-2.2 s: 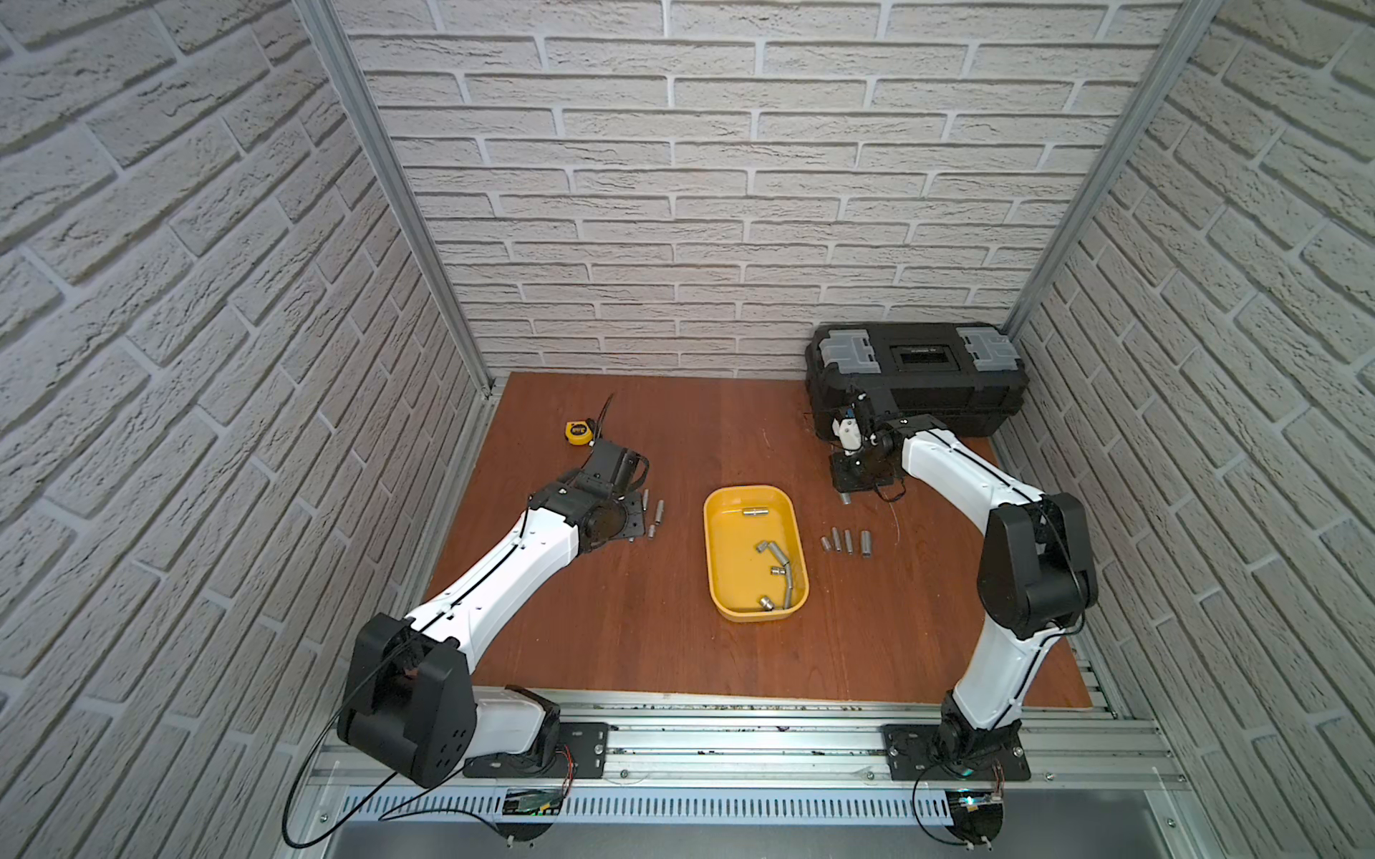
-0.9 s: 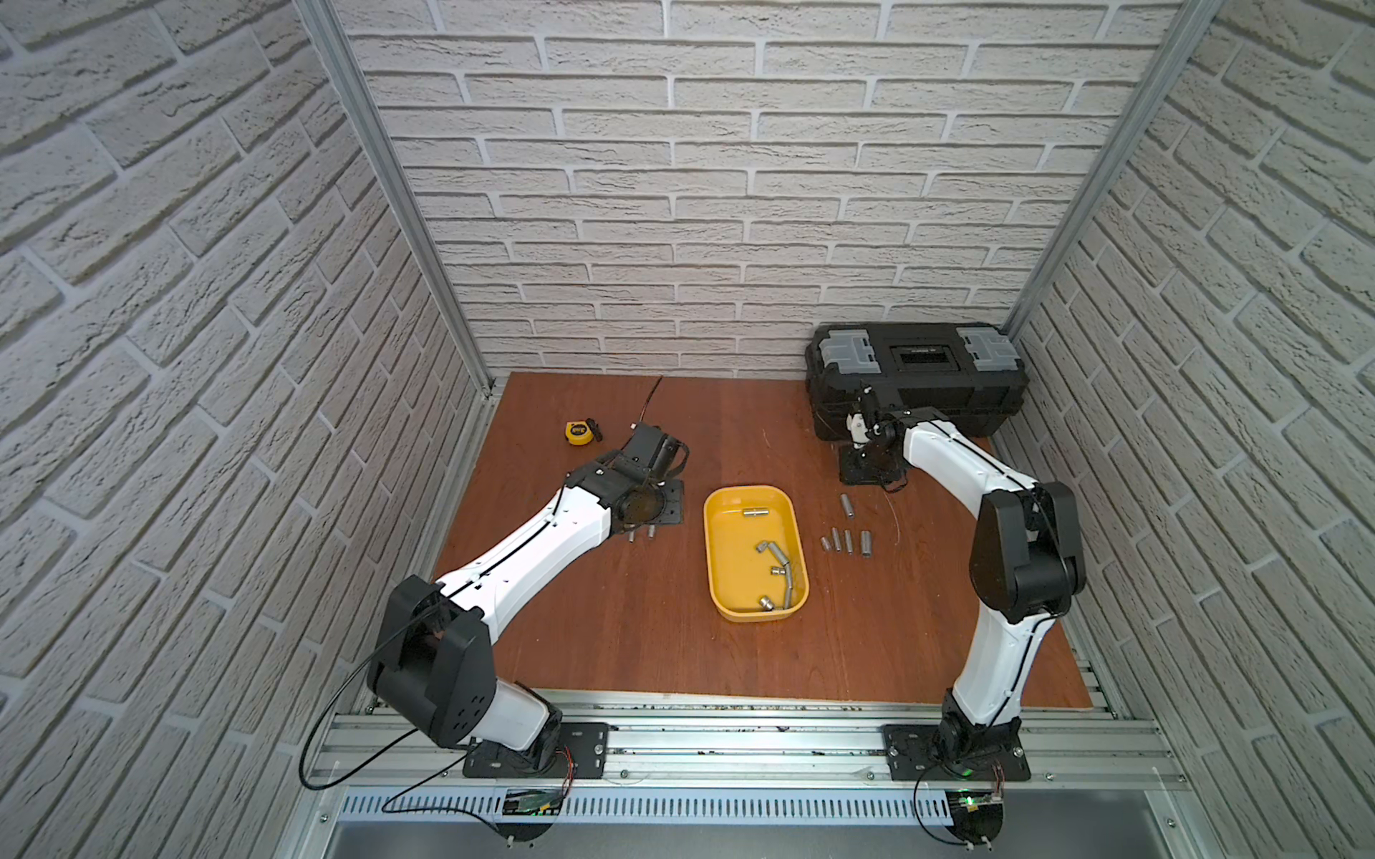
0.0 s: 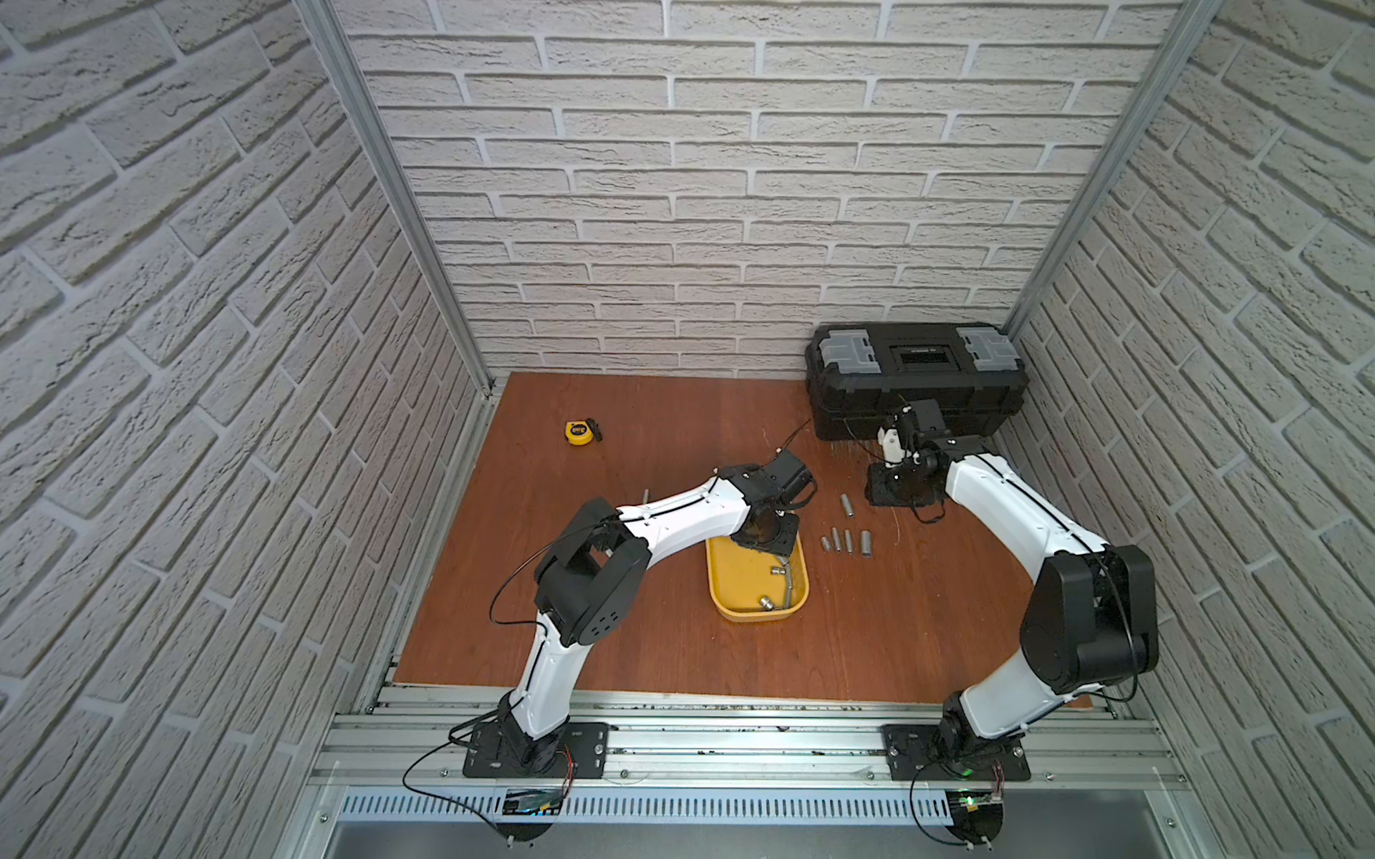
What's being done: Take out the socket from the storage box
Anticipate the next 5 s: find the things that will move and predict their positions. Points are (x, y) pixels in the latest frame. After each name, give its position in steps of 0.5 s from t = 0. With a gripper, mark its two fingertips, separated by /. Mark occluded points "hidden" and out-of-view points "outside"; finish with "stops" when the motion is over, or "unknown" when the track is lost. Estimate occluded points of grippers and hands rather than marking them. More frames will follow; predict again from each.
long metal socket: (778, 552) hidden hidden hidden hidden hidden hidden (664, 535) stops
robot's left gripper: (765, 542)/(787, 547) (768, 552)/(786, 555) (775, 554)/(783, 555) (767, 545)/(774, 546) (670, 500)/(678, 500) (662, 539)/(670, 539) (663, 537)/(671, 537) (658, 531)/(678, 531) (637, 502)/(662, 499) (629, 523)/(654, 519) (630, 526)/(655, 522)
robot's right gripper: (868, 494)/(890, 495) (869, 496)/(890, 497) (867, 496)/(889, 498) (867, 498)/(888, 500) (866, 497)/(887, 499) (864, 500)/(886, 502) (864, 504)/(886, 507) (863, 502)/(884, 505) (779, 513)/(800, 508) (754, 544)/(774, 538) (747, 541)/(763, 537)

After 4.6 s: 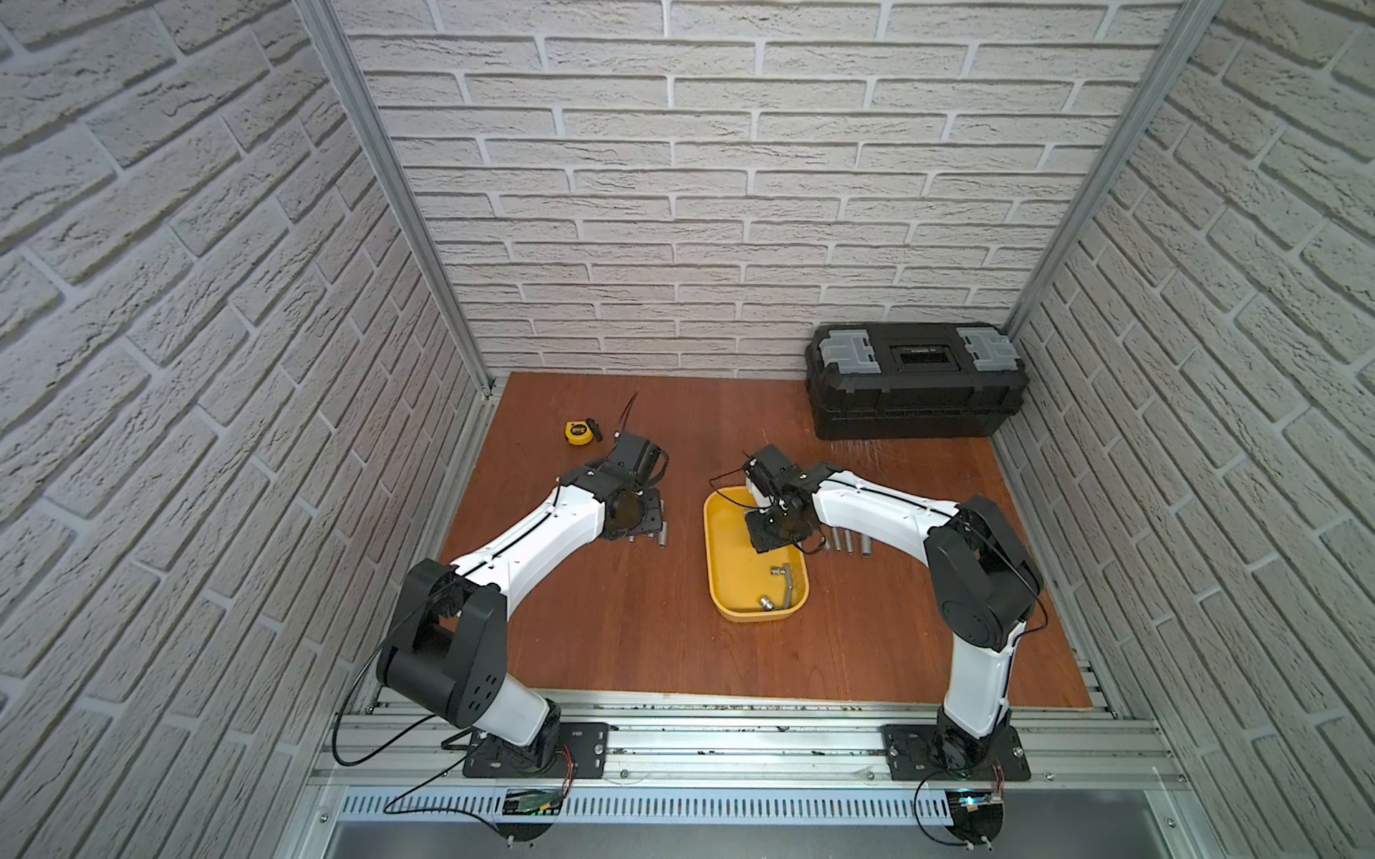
robot's right gripper: (753, 544)/(774, 538) (747, 542)/(762, 538) (749, 541)/(758, 539) (773, 483)/(783, 481) (819, 501)/(829, 500) (816, 512)/(825, 512) (814, 512)/(828, 511) (813, 493)/(834, 492) (785, 474)/(808, 471) (747, 501)/(772, 498) (743, 515)/(770, 512)

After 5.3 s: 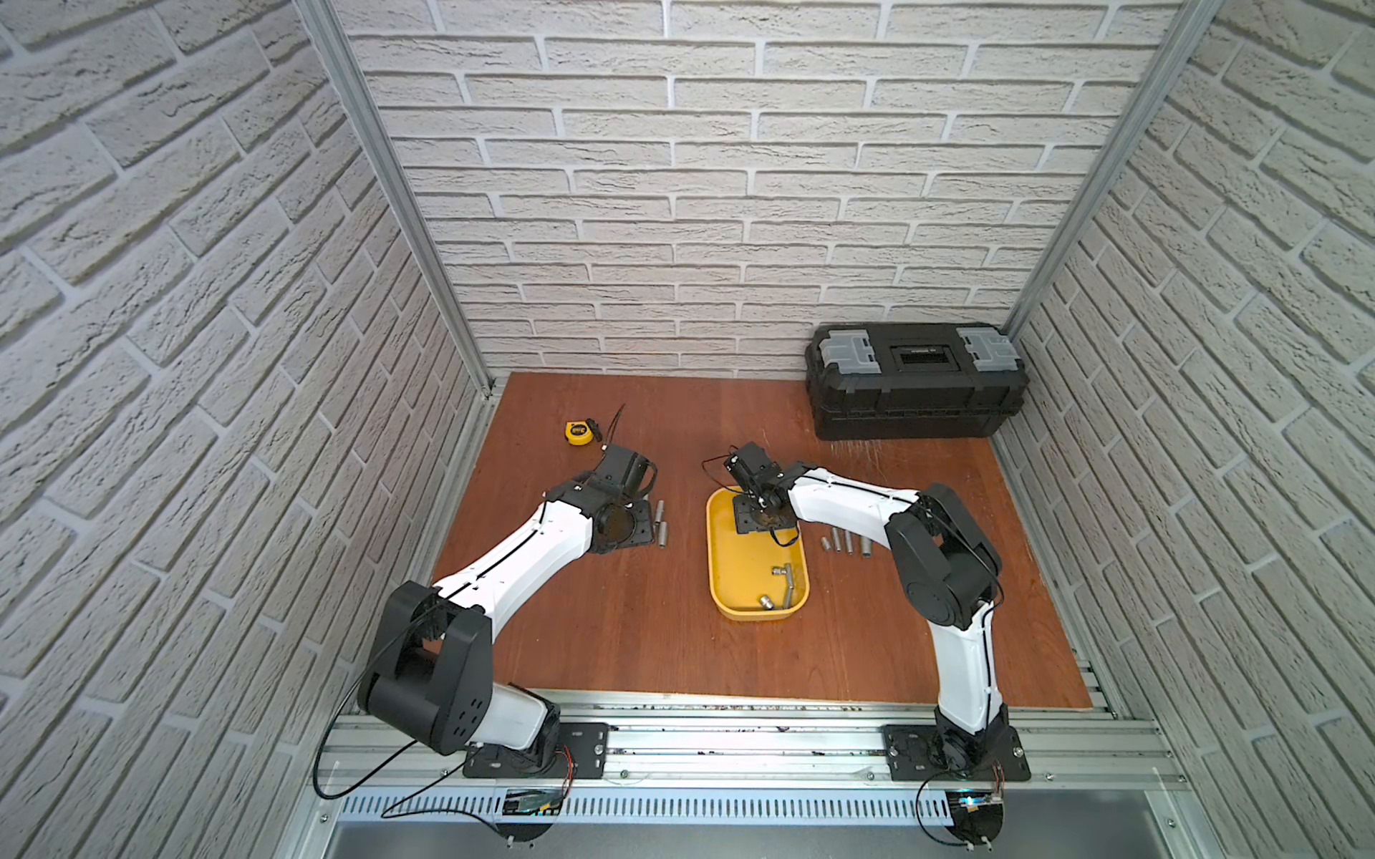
robot's left gripper: (618, 535)/(646, 530) (617, 535)/(645, 530) (616, 536)/(644, 530) (616, 536)/(645, 531) (617, 536)/(645, 531) (617, 536)/(645, 531) (616, 535)/(645, 530) (616, 533)/(646, 528) (645, 519)/(675, 518) (689, 532)/(717, 535) (747, 540)/(770, 549)
robot's right gripper: (743, 520)/(771, 517) (739, 512)/(767, 510) (741, 509)/(762, 508) (759, 479)/(782, 478) (856, 486)/(879, 490) (859, 519)/(880, 524) (855, 517)/(881, 522) (861, 488)/(890, 494) (811, 525)/(836, 524) (805, 542)/(830, 540) (848, 516)/(874, 521)

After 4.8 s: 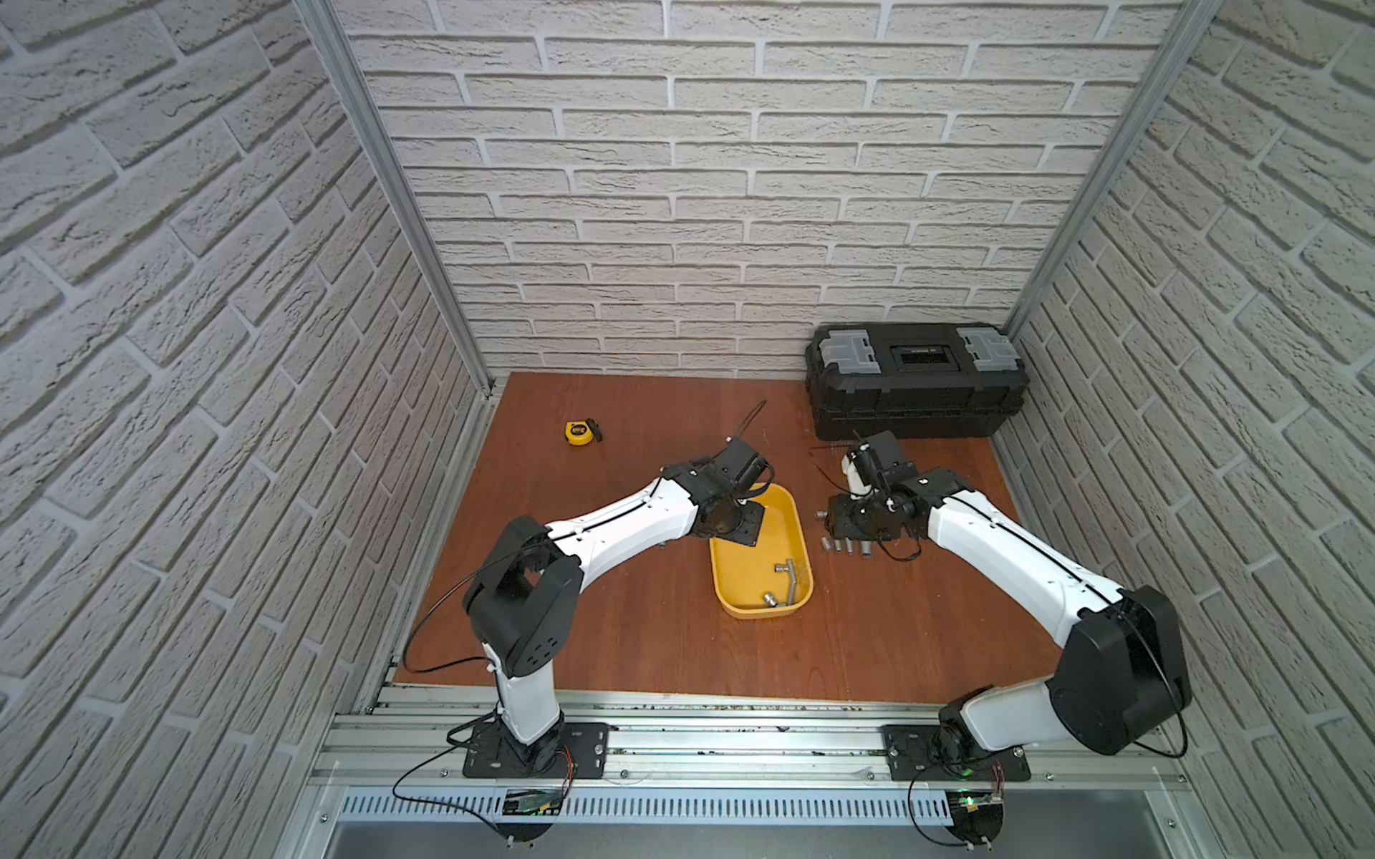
short metal socket: (780, 567) hidden hidden hidden hidden hidden hidden hidden hidden (614, 518) hidden
robot's left gripper: (729, 525)/(756, 531) (762, 553)/(783, 566) (777, 563)/(793, 578) (777, 567)/(788, 578) (782, 567)/(786, 572) (770, 541)/(775, 545) (651, 495)/(656, 496) (612, 518)/(618, 518) (612, 521)/(623, 520) (609, 515)/(627, 514) (690, 485)/(712, 490)
robot's right gripper: (827, 525)/(853, 527) (865, 526)/(891, 533) stops

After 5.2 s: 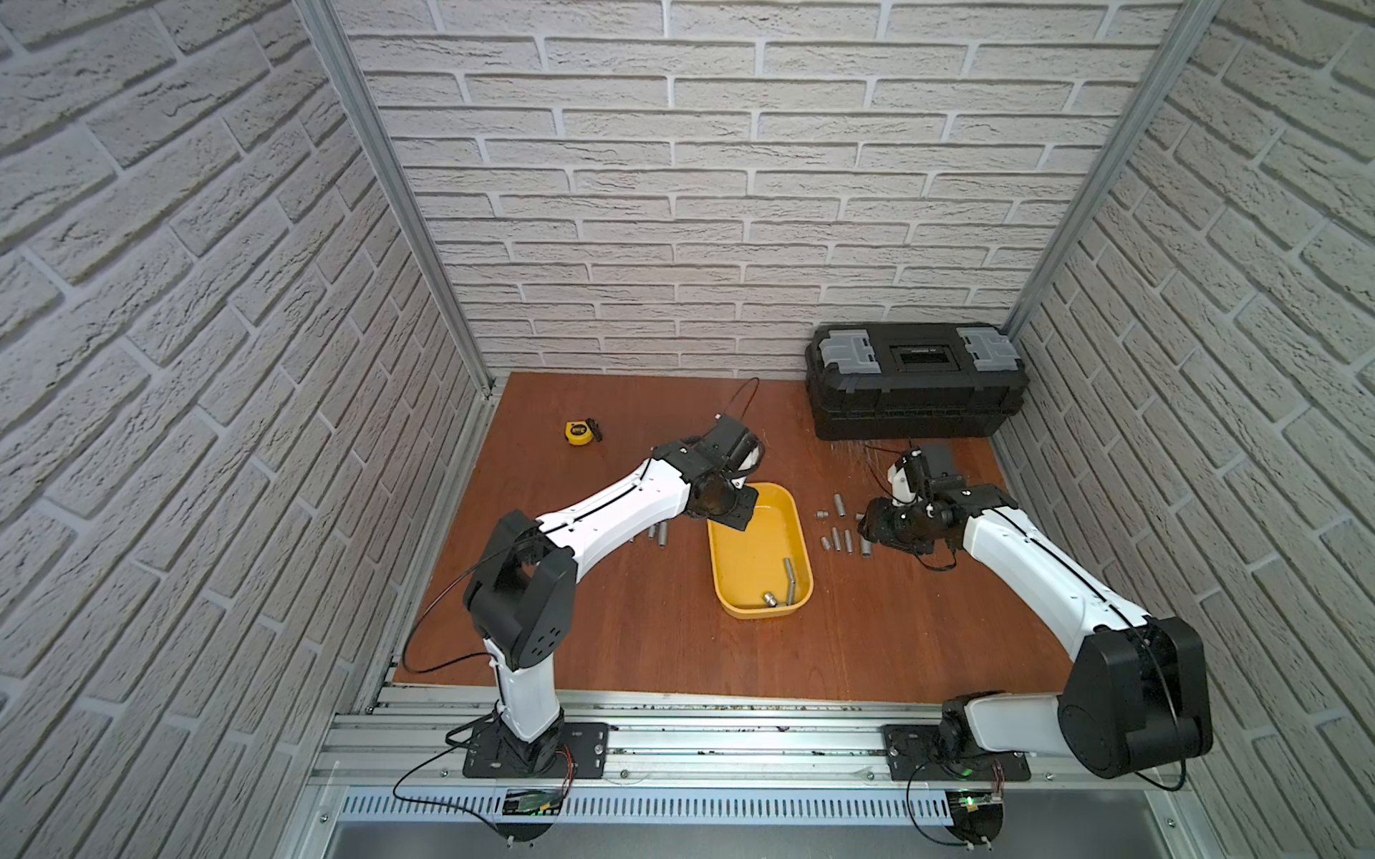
long metal socket: (791, 571) (791, 571) (792, 571) (795, 571) hidden hidden hidden hidden (625, 498) stops
robot's left gripper: (728, 509)/(749, 516) (772, 549)/(793, 557) (779, 563)/(797, 570) (783, 567)/(795, 572) (773, 568)/(778, 571) (767, 564)/(771, 566) (725, 498)/(730, 500) (648, 486)/(652, 486) (628, 501)/(632, 501) (626, 499)/(636, 499) (632, 469)/(649, 469)
robot's right gripper: (860, 529)/(884, 537) (860, 532)/(884, 539) (860, 535)/(884, 542) (860, 535)/(884, 542) (860, 535)/(884, 542) (860, 535)/(884, 542) (857, 537)/(881, 544) (856, 537)/(879, 544) (855, 538)/(878, 545) (856, 542)/(879, 548) (832, 530)/(854, 532)

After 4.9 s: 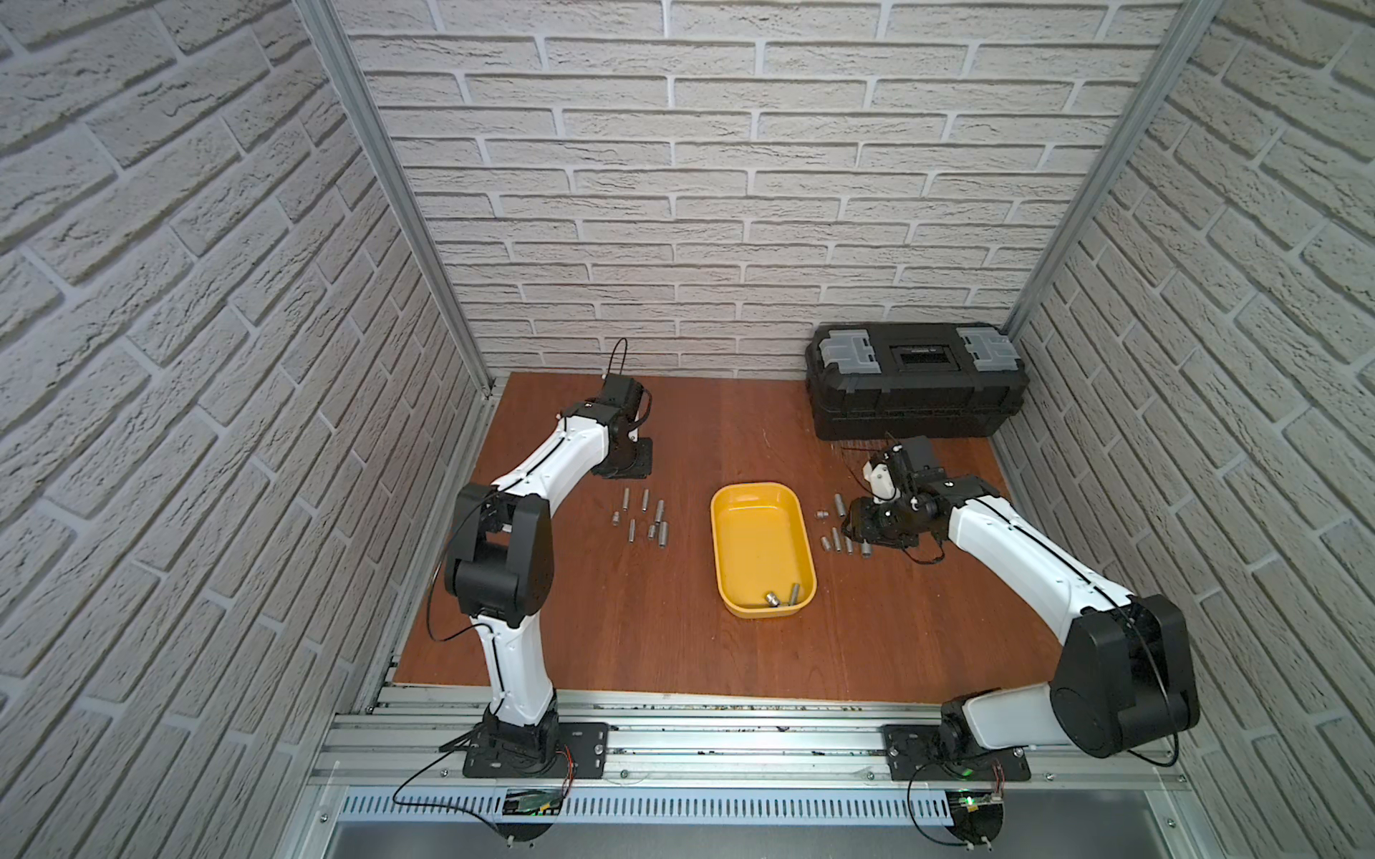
yellow storage box: (763, 550) (763, 550) (763, 550) (769, 554) (767, 566) (781, 607) (768, 588) (761, 568) (754, 550) stops
wide metal socket: (771, 599) (771, 599) (771, 599) (779, 603) (774, 607) (739, 572) (735, 557) (733, 534) (730, 511) stops
long metal socket: (795, 593) (795, 593) (795, 593) (803, 595) (798, 601) (785, 573) (770, 551) (767, 530) (765, 511) stops
robot's left gripper: (628, 472)/(644, 472) (625, 510)/(643, 509) (626, 528)/(645, 526) (626, 530)/(645, 528) (627, 522)/(646, 521) (628, 518)/(647, 515) (633, 518)/(651, 516) stops
robot's right gripper: (842, 531)/(865, 535) (809, 536)/(831, 537) (799, 545)/(815, 544) (806, 556)/(807, 556) (806, 563)/(808, 563) (823, 605)/(825, 605) (808, 589)/(810, 589) (791, 555)/(792, 555) (781, 551)/(801, 551) (777, 505)/(797, 501) (748, 507)/(765, 503)

